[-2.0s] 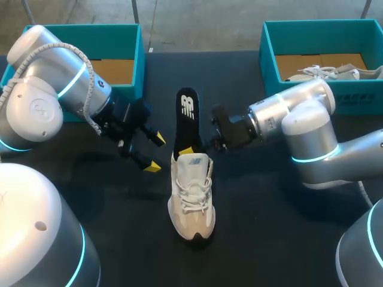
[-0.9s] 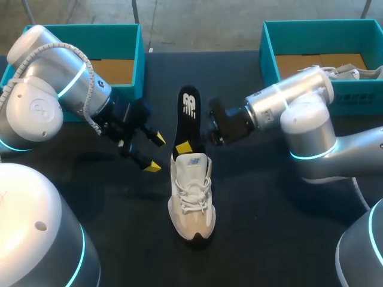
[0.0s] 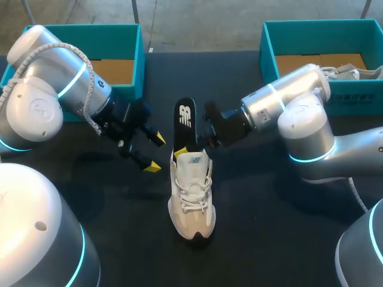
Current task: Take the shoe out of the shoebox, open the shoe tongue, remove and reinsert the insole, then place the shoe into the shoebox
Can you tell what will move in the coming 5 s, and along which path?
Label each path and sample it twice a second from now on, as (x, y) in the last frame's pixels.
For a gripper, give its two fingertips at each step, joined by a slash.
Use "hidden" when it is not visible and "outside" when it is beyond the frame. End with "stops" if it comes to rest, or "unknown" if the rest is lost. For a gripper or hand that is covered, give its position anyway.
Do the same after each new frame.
black insole with white logo: (188, 157) (189, 157) (187, 156) (187, 156) (187, 158) (185, 162) (185, 165) (184, 164) (185, 171) stops
robot's right gripper: (176, 158)/(176, 154) (178, 151)/(178, 146) (182, 149)/(183, 145) (183, 147)/(184, 143) (186, 146)/(187, 145) (185, 159)/(186, 158) (183, 154)/(183, 151) (181, 149)/(181, 147) (185, 157)/(185, 157) (186, 155)/(187, 151) (181, 150)/(183, 146)

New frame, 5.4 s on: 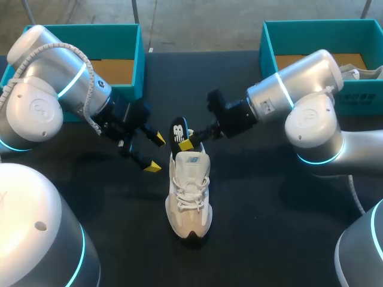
black insole with white logo: (187, 172) (187, 175) (188, 181) (188, 180) (186, 179) (186, 181) (188, 188) (188, 185) (187, 184) (188, 190) (189, 193)
robot's right gripper: (181, 148)/(183, 145) (187, 151)/(187, 151) (190, 162)/(190, 162) (187, 158)/(190, 153) (181, 152)/(185, 147) (184, 153)/(185, 152) (190, 165)/(191, 165) (187, 159)/(190, 154) (182, 152)/(185, 149) (188, 163)/(189, 163) (191, 168)/(192, 167)

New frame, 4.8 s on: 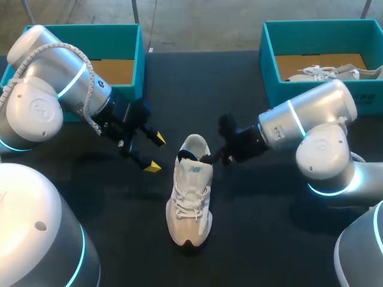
black insole with white logo: (189, 195) (189, 190) (188, 189) (187, 189) (187, 188) (187, 188) (187, 188) (187, 188) (187, 188) (186, 188) (188, 179)
robot's right gripper: (191, 170)/(192, 169) (188, 161)/(192, 157) (189, 147)/(193, 142) (192, 139)/(197, 134) (189, 151)/(195, 146) (182, 148)/(190, 146) (175, 147)/(192, 144) (174, 150)/(192, 145) (173, 154)/(190, 150) (180, 153)/(181, 152) (184, 144)/(185, 144)

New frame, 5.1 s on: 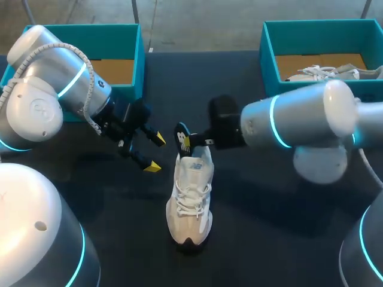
black insole with white logo: (188, 178) (187, 165) (190, 154) (191, 156) (191, 157) (191, 156) (191, 156) (191, 154) (190, 150) (189, 147) (189, 143)
robot's right gripper: (186, 143)/(186, 143) (181, 128)/(182, 128) (188, 116)/(189, 116) (192, 119)/(194, 119) (195, 127)/(201, 126) (195, 135)/(200, 133) (190, 141)/(196, 139) (186, 147)/(192, 145) (188, 143)/(189, 143) (185, 138)/(185, 138) (186, 135)/(187, 134)

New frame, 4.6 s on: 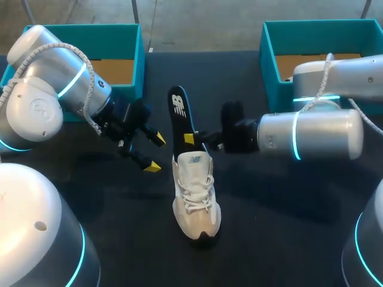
white sneaker: (194, 188) (196, 188) (196, 189) (197, 190) (198, 190) (198, 190) (198, 190) (199, 191) (199, 191) (199, 192) (199, 194)
black insole with white logo: (189, 146) (189, 142) (191, 146) (193, 155) (194, 160) (194, 161) (195, 168) (195, 169) (195, 167) (197, 174) (197, 179)
robot's right gripper: (185, 138)/(186, 138) (185, 133)/(186, 133) (185, 130)/(186, 129) (191, 148)/(191, 148) (193, 157)/(194, 157) (187, 144)/(191, 140) (192, 153)/(193, 152) (190, 153)/(191, 153) (188, 145)/(192, 143) (194, 157)/(194, 157) (195, 164)/(195, 163)

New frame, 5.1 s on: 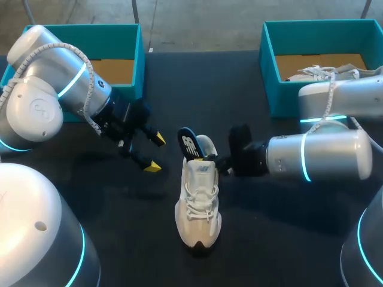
black insole with white logo: (197, 180) (197, 171) (196, 162) (194, 150) (191, 151) (195, 150) stops
robot's right gripper: (195, 163)/(195, 163) (189, 153)/(195, 147) (189, 138)/(190, 138) (186, 125)/(186, 125) (184, 128)/(184, 127) (186, 128)/(192, 124) (190, 130)/(197, 124) (194, 135)/(201, 132) (194, 137)/(201, 134) (196, 142)/(204, 139) (194, 142)/(202, 139)

